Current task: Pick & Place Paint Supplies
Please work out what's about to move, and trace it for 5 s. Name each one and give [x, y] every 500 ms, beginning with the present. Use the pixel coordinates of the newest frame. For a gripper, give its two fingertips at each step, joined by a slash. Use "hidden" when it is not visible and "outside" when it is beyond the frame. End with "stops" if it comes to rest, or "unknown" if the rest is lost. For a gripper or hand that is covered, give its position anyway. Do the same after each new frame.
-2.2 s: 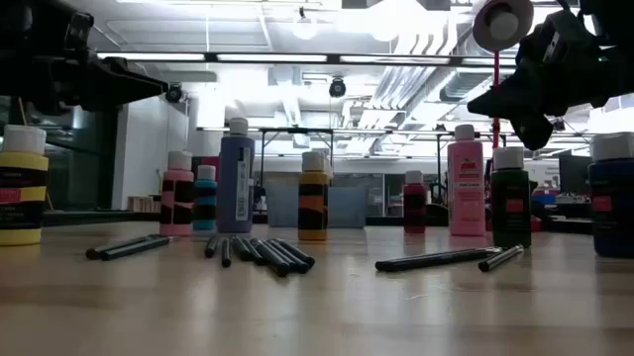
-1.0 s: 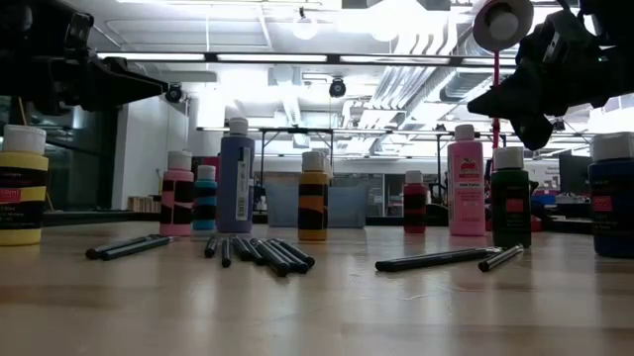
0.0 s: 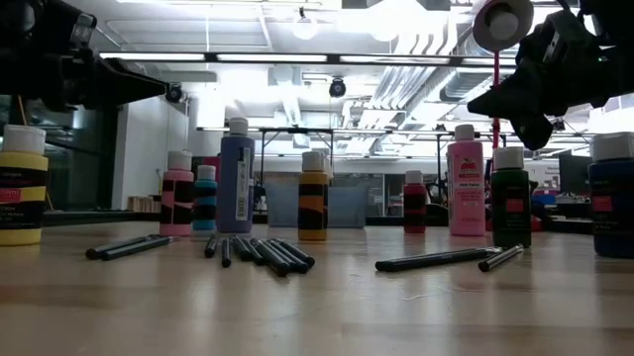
light blue paint bottle with black stripes: [205, 198] [205, 198] [205, 198] [205, 198] [205, 198] [205, 198] [205, 198] [205, 198] [206, 198] [206, 198] [226, 181]
robot's left gripper: [170, 92]/[165, 94] [168, 69]/[169, 70] [175, 77]/[176, 79] [222, 116]/[209, 111] [215, 157]/[189, 158] [219, 172]/[194, 174] [216, 174]/[196, 175] [218, 178]/[199, 179] [216, 176]/[197, 176] [216, 178]/[197, 178] [211, 178]/[201, 178]

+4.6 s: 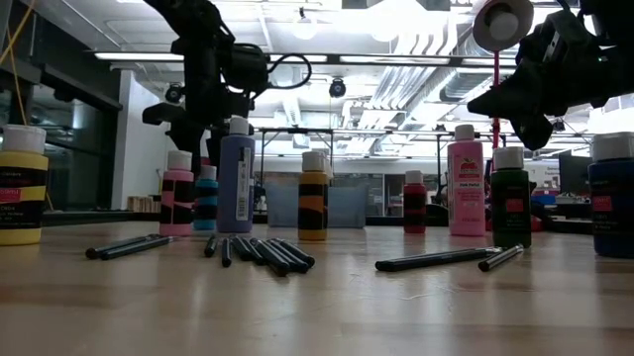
light blue paint bottle with black stripes: [206, 198] [230, 177] [255, 156] [279, 135] [281, 156] [283, 177] [285, 198] stops
robot's left gripper: [216, 178]/[197, 178] [211, 178]/[200, 177] [239, 100]/[233, 100] [280, 123]/[277, 123] [285, 158]/[284, 159] [288, 174]/[288, 175] [283, 175]/[284, 176] [284, 182]/[285, 183] [282, 182]/[284, 183] [280, 170]/[284, 174] [265, 112]/[265, 110]

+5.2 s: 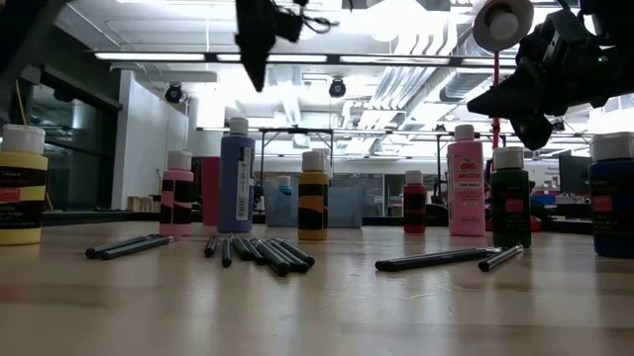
robot's left gripper: [253, 90]/[255, 88] [197, 90]/[183, 86] [186, 146]/[172, 145] [189, 162]/[174, 165] [193, 168]/[179, 171] [196, 173]/[188, 174] [192, 168]/[183, 168] [188, 111]/[177, 108] [191, 152]/[179, 152] [194, 154]/[179, 154] [196, 162]/[180, 162]

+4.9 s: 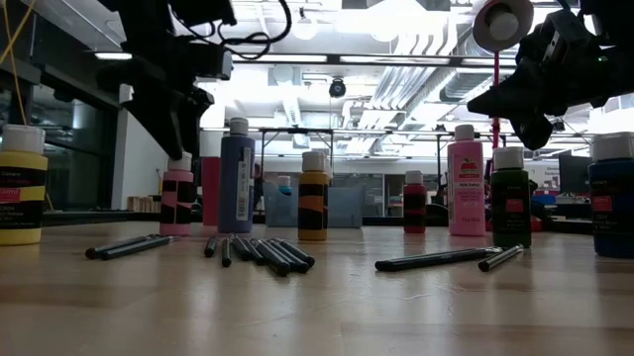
pink paint bottle with black stripes: [177, 194] [177, 194] [177, 194] [184, 155] [245, 47] [261, 106] [277, 165] [284, 194] [284, 199] stops
robot's left gripper: [196, 159]/[180, 160] [192, 164]/[174, 163] [189, 168]/[178, 168] [197, 122]/[188, 117] [252, 37]/[249, 33] [289, 119]/[290, 119] [284, 161]/[288, 162] [282, 176]/[287, 177] [282, 177]/[288, 178] [282, 182]/[288, 183] [276, 182]/[282, 184]

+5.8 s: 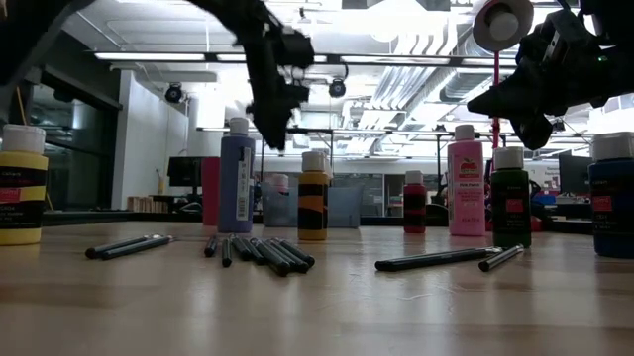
yellow paint bottle with black stripes: [21, 186] [21, 186] [21, 186] [21, 186] [21, 186] [22, 186] [22, 186] [24, 186] [88, 120] [240, 51] [263, 115]
robot's left gripper: [271, 144]/[278, 147] [230, 71]/[221, 65] [118, 77]/[102, 65] [64, 118]/[46, 107] [59, 134]/[33, 125] [47, 145]/[11, 137] [40, 158]/[0, 150] [33, 156]/[14, 152] [101, 78]/[87, 69] [242, 43]/[238, 38] [286, 113]/[285, 112]

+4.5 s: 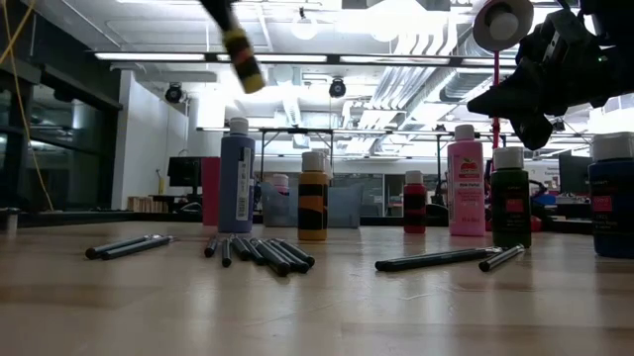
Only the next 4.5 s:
yellow paint bottle with black stripes: [240, 51] [263, 115] [282, 168] [279, 180] [276, 192] [275, 196] stops
robot's left gripper: [242, 43]/[238, 38] [286, 113]/[285, 112] [277, 154]/[276, 154] [277, 173]/[274, 174] [275, 175]/[272, 175] [275, 180]/[272, 179] [275, 184]/[273, 184] [275, 175]/[270, 176] [293, 132]/[287, 133] [320, 94]/[295, 88]

